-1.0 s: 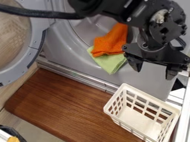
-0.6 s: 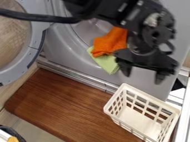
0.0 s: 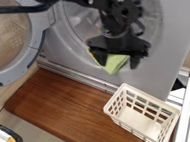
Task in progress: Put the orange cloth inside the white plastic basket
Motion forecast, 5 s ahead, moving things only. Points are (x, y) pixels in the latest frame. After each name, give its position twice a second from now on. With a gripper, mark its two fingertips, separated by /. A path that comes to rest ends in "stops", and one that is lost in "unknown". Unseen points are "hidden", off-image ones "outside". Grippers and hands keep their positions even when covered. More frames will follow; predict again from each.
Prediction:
orange cloth: (112, 41) (112, 41) (112, 41) (112, 41) (113, 41) (112, 38) (110, 26) (128, 49) (140, 93) (146, 102) (148, 105)
black robot gripper: (103, 66)/(133, 69) (99, 51)/(125, 52) (94, 48)/(117, 49) (94, 53)/(114, 53) (98, 52)/(112, 53) (101, 49)/(108, 50) (103, 36)/(110, 37) (116, 61)/(125, 62) (129, 103)/(137, 105) (133, 117)/(141, 119) (134, 119)/(146, 121)

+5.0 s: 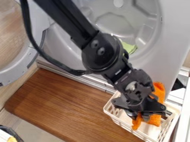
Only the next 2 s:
orange cloth: (148, 105) (145, 106) (141, 108) stops
black robot gripper: (134, 119)/(146, 121) (130, 114)/(155, 118) (129, 105)/(157, 107) (130, 96)/(159, 98) (130, 92)/(159, 94)

